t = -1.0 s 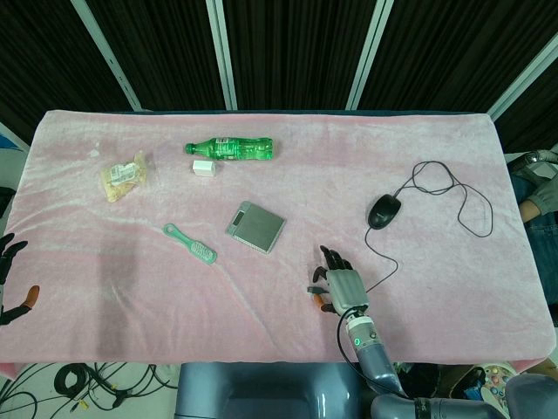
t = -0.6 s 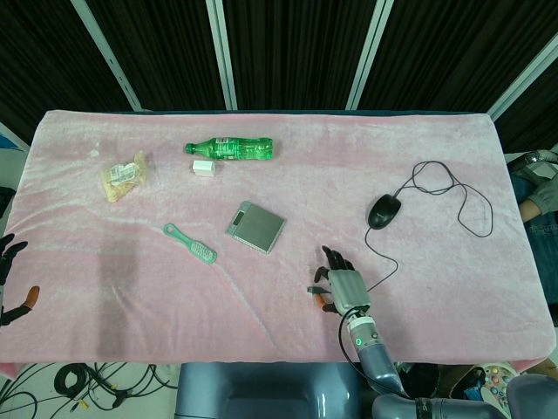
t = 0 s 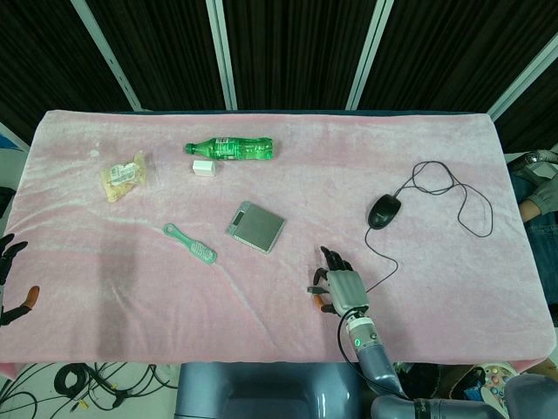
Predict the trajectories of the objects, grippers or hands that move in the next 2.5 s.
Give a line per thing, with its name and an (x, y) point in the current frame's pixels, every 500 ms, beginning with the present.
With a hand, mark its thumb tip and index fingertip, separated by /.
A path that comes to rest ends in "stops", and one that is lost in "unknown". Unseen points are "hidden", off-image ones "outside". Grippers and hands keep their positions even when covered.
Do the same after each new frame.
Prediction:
USB plug of mouse cable: (316, 290) (316, 291) (317, 290) (311, 284) (298, 278) (297, 291)
right robot hand: (316, 296)/(315, 285) (315, 296)/(315, 290) (316, 295)/(316, 290) (310, 288)/(310, 282) (297, 283)/(296, 276) (296, 297)/(295, 289)

